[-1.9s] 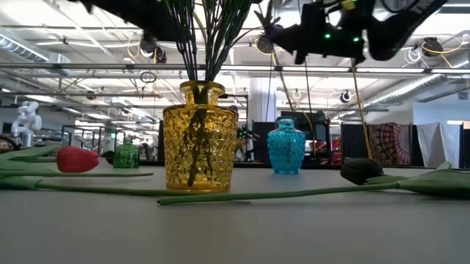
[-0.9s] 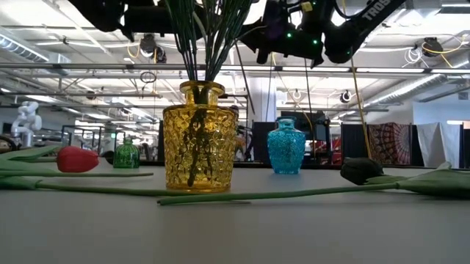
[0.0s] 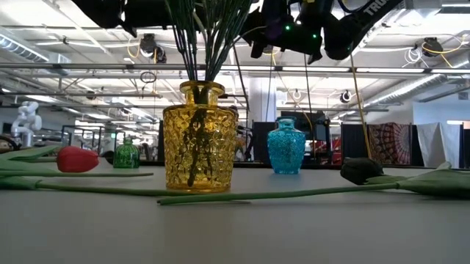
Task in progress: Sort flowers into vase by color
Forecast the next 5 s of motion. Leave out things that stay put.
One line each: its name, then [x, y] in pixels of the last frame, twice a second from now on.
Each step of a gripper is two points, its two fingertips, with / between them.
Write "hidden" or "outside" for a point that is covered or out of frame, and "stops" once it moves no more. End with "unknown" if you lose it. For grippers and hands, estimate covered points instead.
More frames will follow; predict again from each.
black tulip: [233, 44] [233, 44] [231, 45] [207, 47] [164, 56] [140, 59] [133, 61] [131, 64] [128, 70] [126, 78] [122, 80]
robot's left gripper: [227, 12]/[227, 4] [228, 6]/[228, 2] [229, 9]/[229, 8] [208, 22]/[208, 22] [169, 37]/[169, 36] [144, 53]/[144, 53] [137, 52]/[137, 52] [135, 56]/[135, 56] [132, 70]/[136, 69] [127, 76]/[134, 75] [114, 63]/[120, 62]
robot's right gripper: [226, 18]/[226, 19] [225, 17]/[225, 18] [225, 17]/[224, 22] [244, 24]/[243, 31] [259, 37]/[257, 44] [250, 34]/[249, 41] [242, 63]/[242, 68] [242, 62]/[242, 67] [242, 61]/[242, 67] [243, 61]/[243, 66] [254, 53]/[253, 59]

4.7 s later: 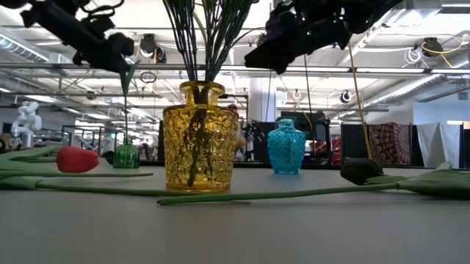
black tulip: [126, 81] [120, 80] [114, 79] [117, 90] [119, 92] [122, 90] stops
robot's left gripper: [124, 73]/[130, 72] [107, 59]/[113, 57] [110, 67]/[117, 66] [115, 91]/[121, 90] [109, 97]/[114, 97] [107, 88]/[112, 86] [94, 83]/[99, 82] [74, 69]/[79, 66] [75, 33]/[74, 23] [65, 12]/outside [76, 28]/[70, 14]
robot's right gripper: [246, 58]/[246, 64] [263, 52]/[261, 58] [263, 47]/[262, 53] [264, 49]/[263, 55] [265, 50]/[263, 56] [265, 50]/[263, 57] [265, 51]/[264, 57] [273, 62]/[271, 69] [284, 53]/[279, 63] [312, 24]/[300, 41] [333, 31]/[321, 48]

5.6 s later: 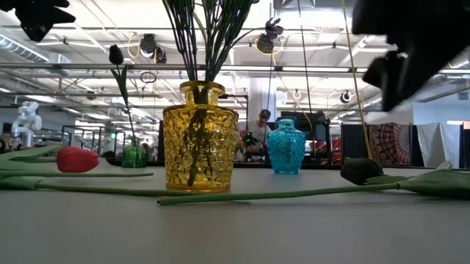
dark tulip with long stem: [397, 186] [397, 186] [397, 187] [397, 187] [398, 191] [397, 187] [403, 175] [408, 167] hidden hidden hidden
long green tulip stem: [84, 188] [84, 188] [84, 188] [84, 188] [91, 188] [95, 187] stops
robot's left gripper: [73, 21]/[66, 6] [74, 22]/[67, 8] [74, 24]/[68, 10] [74, 24]/[68, 10] [74, 24]/[68, 10] [74, 24]/[68, 10] [75, 25]/[69, 12] [75, 26]/[70, 13] [75, 28]/[70, 15] [76, 32]/[73, 20] [78, 30]/[74, 18]
robot's right gripper: [402, 98]/[387, 110] outside/[446, 143] outside/[457, 173] outside/[466, 179] outside outside outside outside outside outside outside

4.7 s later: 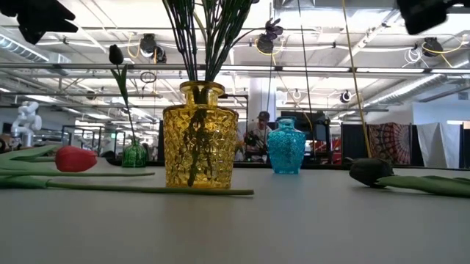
dark tulip with long stem: hidden hidden hidden [312, 9] [308, 13] [299, 36] [297, 62] [297, 70] [292, 66] [283, 59] [269, 52]
robot's left gripper: [76, 32]/[73, 20] [78, 30]/[75, 18] [86, 11]/outside outside outside outside [202, 12]/[200, 7] [212, 32]/[208, 32] [218, 37]/[215, 40] [222, 33]/[217, 38] [215, 34]/[210, 40]
robot's right gripper: outside outside [340, 1]/[340, 1] [324, 20]/[324, 20] [316, 28]/[316, 28] [312, 55]/[312, 55] [323, 82]/[323, 82] [328, 89]/[328, 89] [329, 92]/[329, 92] [322, 79]/[322, 79] [302, 72]/[302, 72]

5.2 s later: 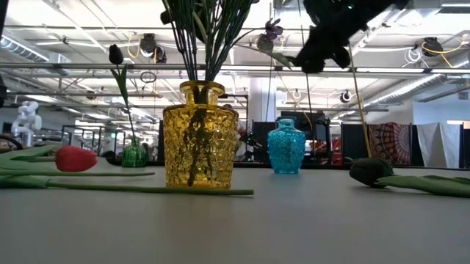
dark tulip with long stem: [257, 50] [246, 56] [239, 45] [236, 43] [231, 35] [227, 31] [224, 31] [221, 30] [218, 30] hidden hidden
robot's left gripper: [209, 37]/[204, 43] [208, 35]/[203, 41] [209, 35]/[204, 41] [215, 30]/[210, 37] [219, 30]/[214, 36] [220, 30]/[214, 36] [221, 30]/[218, 34] [220, 32]/[219, 32] [214, 35]/[213, 35] [193, 21]/[193, 21] outside
robot's right gripper: [295, 65]/[295, 65] [284, 69]/[284, 69] [266, 60]/[266, 60] [267, 57]/[267, 57] [260, 47]/[260, 47] [256, 43]/[256, 43] [254, 40]/[254, 40] [254, 40]/[254, 40] [252, 35]/[254, 38] [267, 12]/[270, 19] [288, 9]/[288, 17]

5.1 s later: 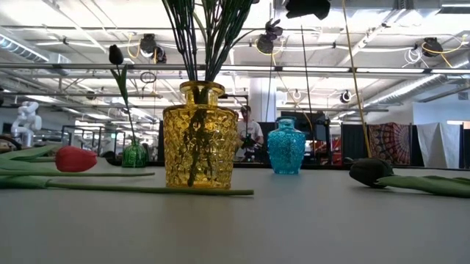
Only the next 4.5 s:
dark tulip with long stem: hidden [87, 4] [111, 7] [136, 12] [141, 16] [156, 40] [159, 59] [152, 75] stops
robot's left gripper: outside outside outside [145, 19]/[145, 19] [145, 26]/[145, 26] [160, 50]/[160, 50] [165, 65]/[165, 65] [160, 77]/[160, 77] [158, 81]/[158, 81] [157, 81]/[157, 81]
robot's right gripper: [287, 10]/[287, 18] [288, 56]/[287, 61] [292, 96]/[292, 101] [291, 86]/[289, 92] [289, 66]/[286, 74] [289, 57]/[285, 67] [287, 76]/[283, 84] [280, 82]/[277, 91] [277, 77]/[273, 85] [261, 69]/[263, 73]

